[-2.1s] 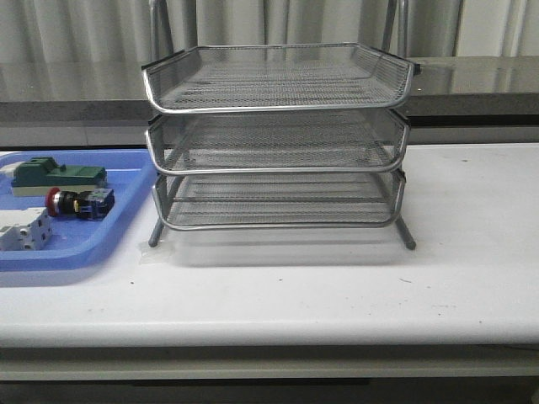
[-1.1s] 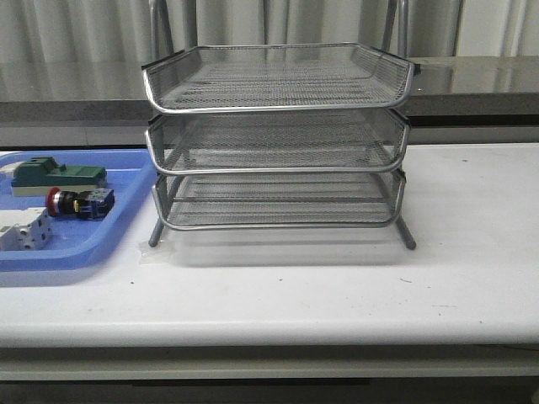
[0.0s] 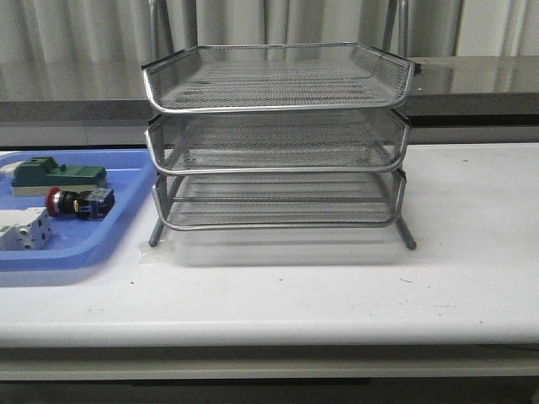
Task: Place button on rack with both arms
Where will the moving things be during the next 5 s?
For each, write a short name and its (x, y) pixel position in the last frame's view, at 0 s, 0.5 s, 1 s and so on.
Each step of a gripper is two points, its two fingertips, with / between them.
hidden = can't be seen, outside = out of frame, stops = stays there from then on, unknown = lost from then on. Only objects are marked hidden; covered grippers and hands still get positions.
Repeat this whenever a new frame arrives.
silver wire mesh tray: (277, 141) (277, 141) (277, 141) (277, 141) (277, 141) (277, 141) (276, 143) (275, 159) (276, 179) (276, 184) (276, 186)
robot's right gripper: outside outside (510, 105)/outside (417, 121)/(450, 158) (375, 142)/(400, 178) (365, 154)/(380, 177) (369, 170)/(374, 178) (377, 205)/(383, 215) (404, 248)/(411, 259) (397, 247)/(423, 283) (404, 294)/(435, 327)

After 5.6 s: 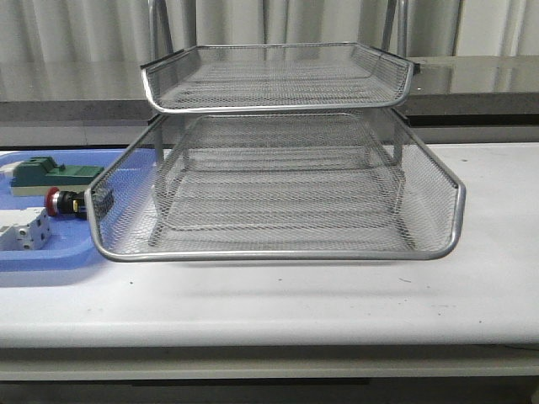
robot's left gripper: outside outside outside outside outside outside outside outside outside/(7, 72) outside/(25, 75) (41, 124)/(61, 147)

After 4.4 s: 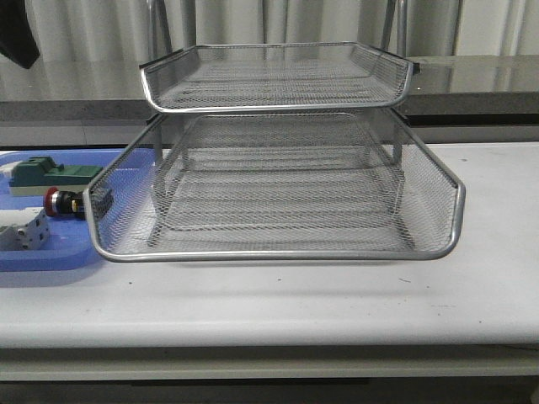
red-capped push button switch: (80, 203) (80, 203) (80, 203) (79, 203) (78, 204) (77, 205) (68, 160) (45, 65) (33, 12) (163, 37) (260, 153)
robot's left gripper: outside/(22, 72) (30, 105)/(54, 128) (65, 173)/(75, 197) (78, 202)/(86, 226) (84, 217)/(91, 240) (85, 225)/(88, 237) (83, 168)/(86, 177) (55, 70)/(61, 80) (12, 18)/(15, 27) (195, 74)/(196, 87) (280, 177)/(286, 197)

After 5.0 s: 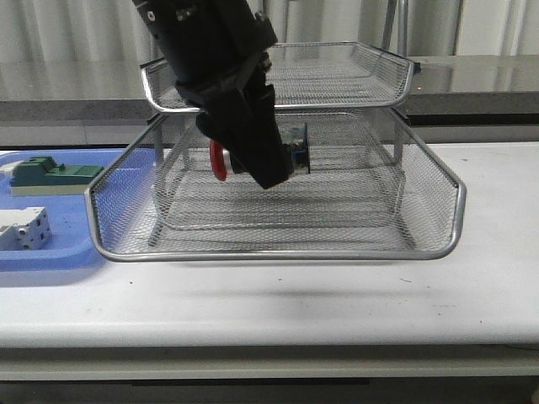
red-capped push button switch: (260, 153) (261, 179) (264, 191) stops
robot's left gripper: (280, 177)/(286, 197) (278, 180)/(290, 215) (271, 99)/(289, 131) outside outside outside outside stops
robot's right gripper: outside outside outside outside outside outside outside outside outside outside (530, 226)/(530, 226)

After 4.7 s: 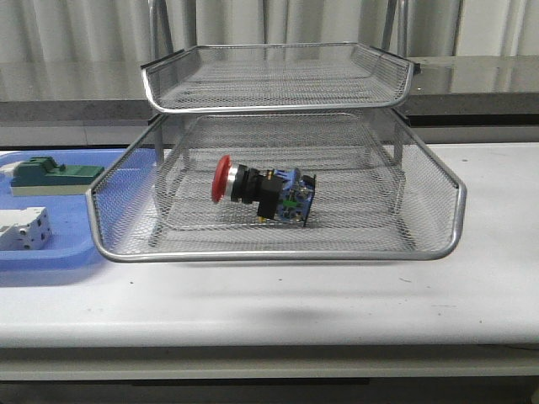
red-capped push button switch: (264, 191) (264, 191) (264, 191) (270, 183) (268, 151) (267, 138) stops
silver wire mesh tray: (275, 187) (275, 187) (275, 187) (278, 182) (277, 155) (277, 144) stops
robot's right gripper: outside (468, 267)/(468, 267) (349, 319)/(349, 319) (322, 291)/(322, 291) (338, 211)/(338, 211) (323, 187)/(323, 187) (375, 110)/(375, 110) outside outside outside outside

